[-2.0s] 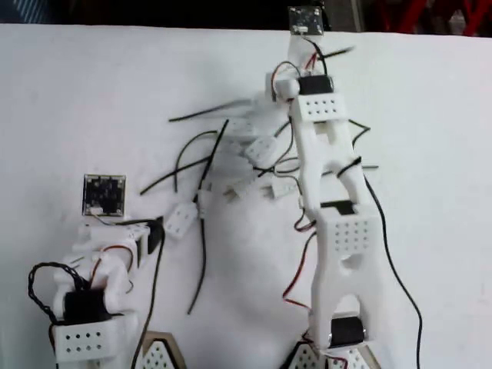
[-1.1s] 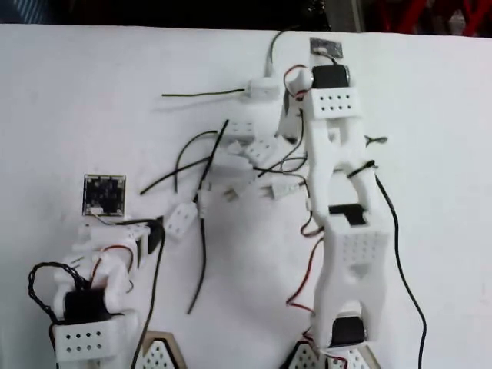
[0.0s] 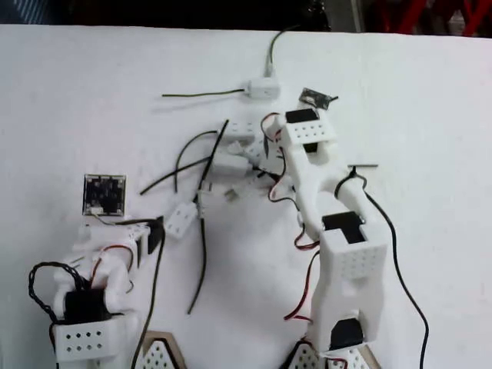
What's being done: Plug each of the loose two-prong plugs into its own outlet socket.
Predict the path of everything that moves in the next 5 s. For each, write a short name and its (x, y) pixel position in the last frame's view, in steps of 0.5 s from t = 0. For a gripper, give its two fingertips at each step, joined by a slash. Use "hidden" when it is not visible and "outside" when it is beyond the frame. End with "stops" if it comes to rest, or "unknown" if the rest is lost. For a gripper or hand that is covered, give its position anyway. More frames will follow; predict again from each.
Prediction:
white two-prong plug with black cord: (281, 190) (281, 199) (271, 204) (281, 204) (296, 203) (311, 201) hidden hidden hidden hidden (209, 232)
left gripper: (152, 221)/(161, 218) (152, 221)/(161, 218) (152, 221)/(161, 218) (152, 221)/(161, 218) (152, 221)/(161, 218) (152, 221)/(161, 218) (149, 217)/(161, 212) (145, 212)/(160, 207) (140, 201)/(163, 198) (148, 186)/(179, 199) (154, 175)/(193, 200)
right gripper: (273, 180)/(312, 174) (276, 192)/(314, 200) (261, 198)/(296, 204) (274, 206)/(291, 204) (289, 207)/(304, 204) (305, 208)/(317, 205) (301, 205)/(312, 203) (297, 203)/(308, 200) (277, 198)/(288, 195) (234, 220)/(245, 215) (200, 237)/(212, 229)

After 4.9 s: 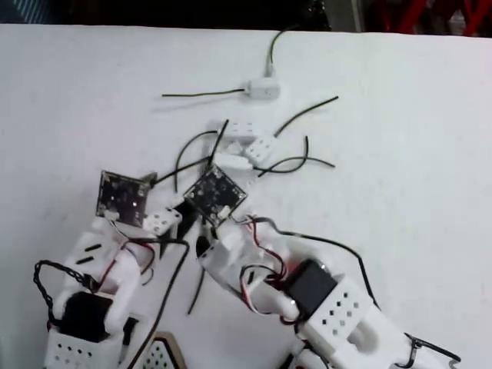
white two-prong plug with black cord: (209, 234) (209, 223) (239, 193) (261, 185) (273, 179) (285, 174) (281, 176) (240, 190) (203, 201) (198, 201) hidden
white outlet socket with black cord: (181, 220) (181, 220) (181, 220) (181, 220) (181, 220) hidden (201, 218) stops
white two-prong plug with black cord: (241, 189) hidden (241, 189) (241, 189) (241, 189) (245, 190) (251, 192) stops
white two-prong plug with black cord: hidden hidden (204, 200) (204, 200) (210, 200) (221, 201) (228, 205) (231, 206) hidden hidden hidden
white outlet socket with black cord: (231, 165) (231, 165) (231, 165) (231, 165) (237, 165) (248, 168) (254, 169) stops
left gripper: (155, 174)/(192, 200) (151, 178)/(195, 200) (163, 206)/(188, 230) (174, 208)/(188, 236) (188, 207)/(201, 234) (191, 201)/(203, 221) (179, 195)/(188, 211) (144, 205)/(154, 213) (120, 219)/(130, 222) stops
right gripper: (200, 238)/(211, 231) (203, 232)/(215, 224) (231, 202)/(248, 196) (251, 193)/(268, 190) (262, 187)/(280, 184) (273, 181)/(292, 179) (270, 182)/(288, 181) (230, 198)/(245, 194) (194, 213)/(206, 206) (192, 216)/(203, 207) (191, 217)/(202, 209)

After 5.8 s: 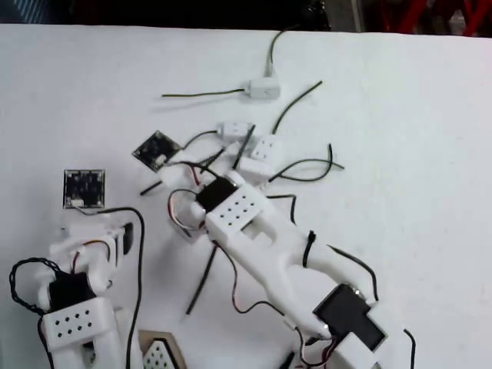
white outlet socket with black cord: (201, 218) (201, 218) (201, 218) (201, 218) (201, 218) (201, 218) (200, 220) (200, 221) (200, 223) (216, 206) (232, 188)
right gripper: (189, 220)/(200, 211) (190, 220)/(201, 211) (191, 219)/(202, 211) (190, 219)/(201, 211) (189, 220)/(200, 211) (188, 220)/(199, 211) (187, 221)/(198, 212) (187, 222)/(197, 214) (186, 223)/(197, 215) (203, 201)/(215, 193) (221, 178)/(233, 171)

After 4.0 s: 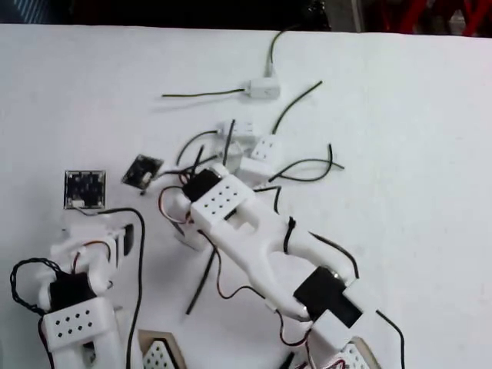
white outlet socket with black cord: (200, 223) (216, 206) (232, 188) (248, 171) (273, 148) (298, 125) (323, 102) stops
right gripper: (186, 223)/(197, 215) (203, 201)/(215, 193) (221, 178)/(233, 171) (238, 156)/(251, 149) (259, 135)/(272, 130) (280, 115)/(294, 111) (301, 94)/(316, 92) (275, 134)/(295, 130) (250, 175)/(274, 168) (240, 191)/(266, 184) (243, 195)/(268, 187)

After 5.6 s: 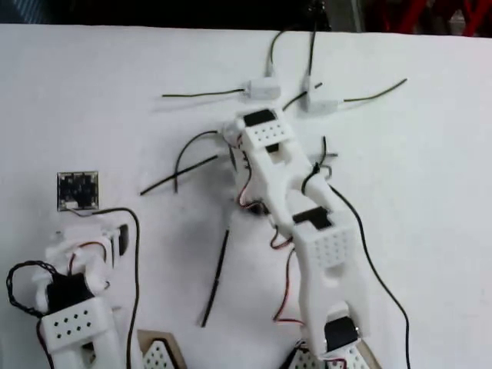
white two-prong plug with black cord: hidden (265, 203) (265, 203) (263, 203) (270, 206) (280, 208) (298, 210) (316, 212) (329, 213) stops
right gripper: (258, 214)/(278, 206) (263, 205)/(277, 202) (257, 196)/(276, 194) (247, 200)/(273, 196) (260, 208)/(279, 203) (275, 215)/(288, 210) (292, 219)/(305, 215) (310, 223)/(323, 220) (322, 226)/(335, 223) (321, 218)/(336, 215) (321, 218)/(335, 216)

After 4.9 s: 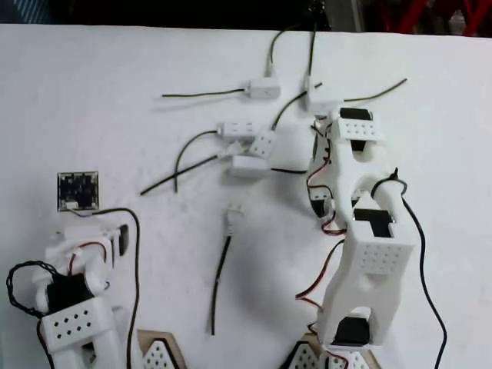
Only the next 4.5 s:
white two-prong plug with black cord: (329, 213) (328, 211) (289, 197) (251, 183) (225, 194) (208, 208) (210, 209) (235, 195) (275, 171) (315, 146)
left gripper: (117, 223)/(126, 225) (117, 223)/(126, 225) (121, 197)/(146, 200) (125, 172)/(167, 176) (144, 166)/(184, 178) (165, 166)/(199, 186) (173, 169)/(203, 191) (176, 168)/(205, 191) (177, 164)/(206, 187) (177, 160)/(208, 184)
right gripper: (321, 218)/(335, 215) (321, 220)/(335, 217) (281, 210)/(297, 206) (242, 200)/(259, 196) (216, 211)/(233, 204) (198, 223)/(216, 215) (200, 226)/(217, 217) (225, 208)/(242, 202) (266, 177)/(282, 177) (307, 146)/(323, 151)

